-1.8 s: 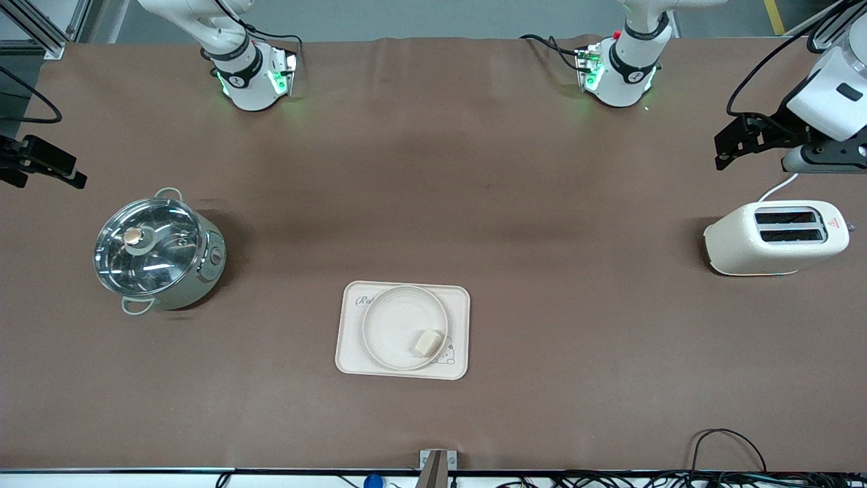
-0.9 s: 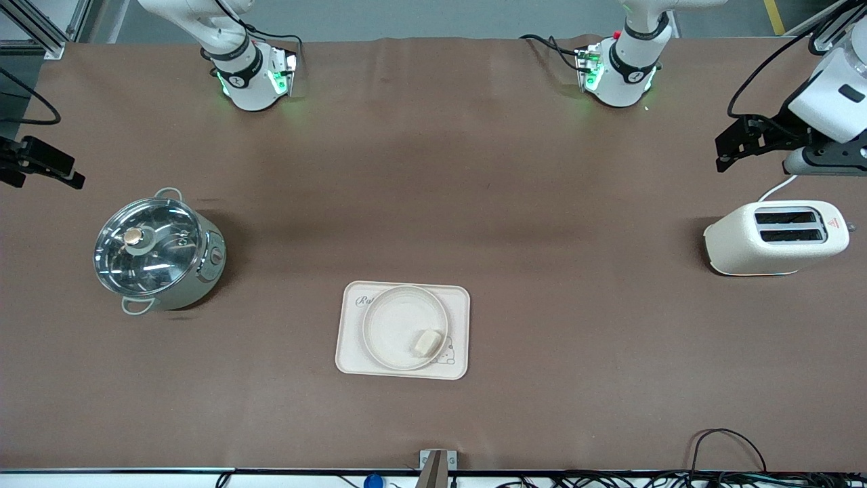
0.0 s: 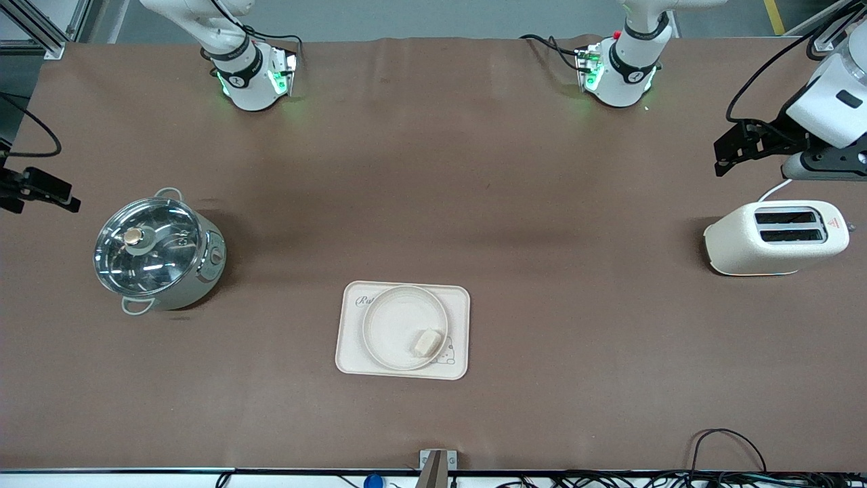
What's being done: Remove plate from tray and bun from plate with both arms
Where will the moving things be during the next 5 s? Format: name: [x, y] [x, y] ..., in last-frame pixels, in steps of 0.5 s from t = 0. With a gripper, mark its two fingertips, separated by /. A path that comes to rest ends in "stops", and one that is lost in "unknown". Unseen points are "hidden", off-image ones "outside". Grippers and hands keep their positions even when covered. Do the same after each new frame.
round cream plate: [405, 327] [405, 327] [405, 327] [405, 327] [405, 327] [405, 327] [405, 327] [405, 327] [404, 327] [403, 319] [402, 299]
small white bun: [428, 343] [428, 343] [428, 343] [428, 343] [428, 343] [428, 343] [428, 343] [428, 343] [417, 335] [405, 321] [400, 300]
robot's left gripper: [719, 172]/[780, 174] [720, 173]/[781, 174] [720, 176]/[780, 178] [717, 182]/[777, 184] [720, 182]/[780, 183] [724, 182]/[785, 183] [729, 182]/[789, 182] [727, 184]/[787, 184] [728, 185]/[787, 185] stops
robot's right gripper: [25, 209]/[77, 208] [69, 233]/[115, 231] [167, 282]/[205, 277] [268, 303]/[300, 299] [337, 306]/[366, 308] [356, 317]/[377, 320] [364, 318]/[376, 319] [365, 320]/[372, 321] [367, 321]/[368, 322] [366, 322]/[368, 322] [362, 296]/[363, 296]

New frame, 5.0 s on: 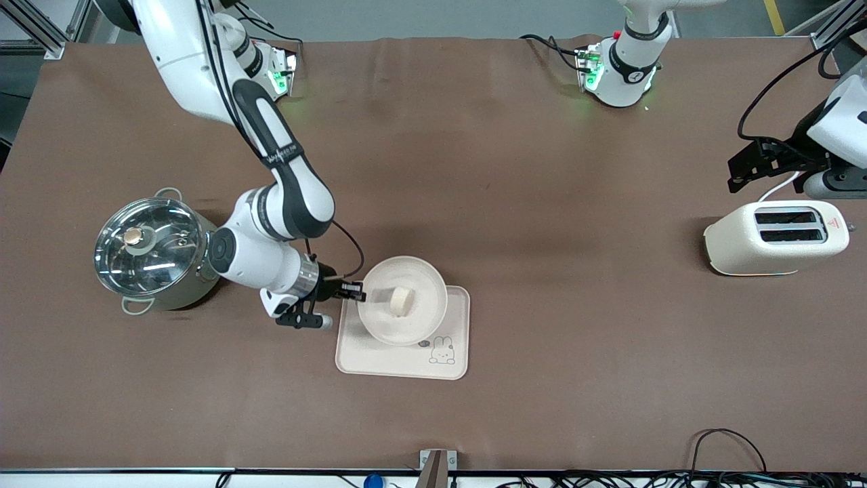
round cream plate: [402, 300] [408, 264] [413, 232] stops
small white bun: [400, 301] [405, 266] [411, 233] [412, 236] [412, 236] hidden hidden hidden hidden hidden hidden
robot's left gripper: [733, 188]/[793, 188] [730, 186]/[791, 186] [679, 204]/[734, 209] [591, 229]/[641, 234] [487, 239]/[530, 237] [418, 237]/[455, 238] [389, 230]/[421, 232] [398, 234]/[423, 236] [403, 237]/[420, 238] [403, 241]/[415, 241] [492, 278]/[506, 275]
robot's right gripper: [362, 296]/[363, 296] [369, 244]/[370, 244] [375, 232]/[377, 231] [368, 232]/[391, 231] [334, 246]/[365, 244] [237, 251]/[277, 247] [141, 217]/[189, 213] [84, 181]/[135, 179] [36, 161]/[91, 163] [20, 173]/[77, 178] outside/[55, 172]

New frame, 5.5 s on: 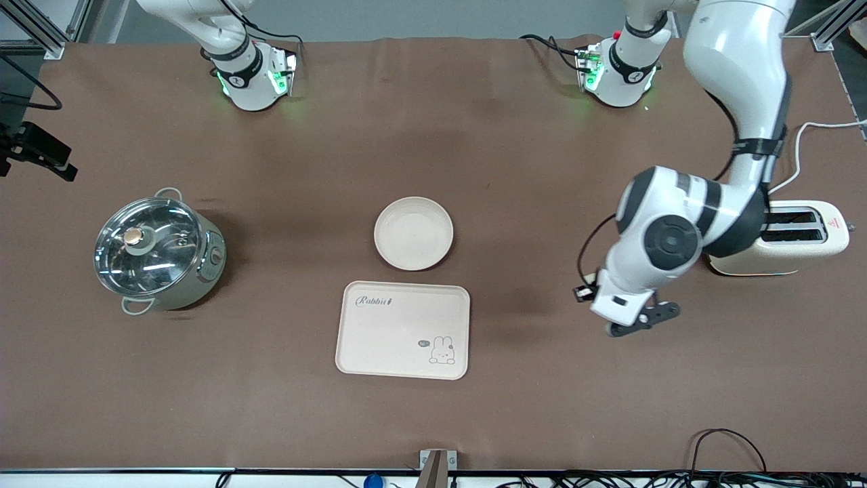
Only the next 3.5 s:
small white bun: [593, 286] [605, 290] [612, 293] stops
robot's left gripper: [590, 296]/[603, 291] [618, 301]/[630, 297] [605, 300]/[619, 296] [597, 308]/[632, 298] [632, 307]/[674, 295] [696, 257]/[754, 251] [705, 224]/[766, 220] [730, 170]/[793, 170]
robot's right gripper: [9, 171]/[71, 176] [17, 173]/[79, 177] [20, 173]/[82, 177] [24, 174]/[87, 177] [31, 174]/[93, 176] [31, 174]/[93, 176] [14, 178]/[75, 183] [16, 180]/[76, 186]

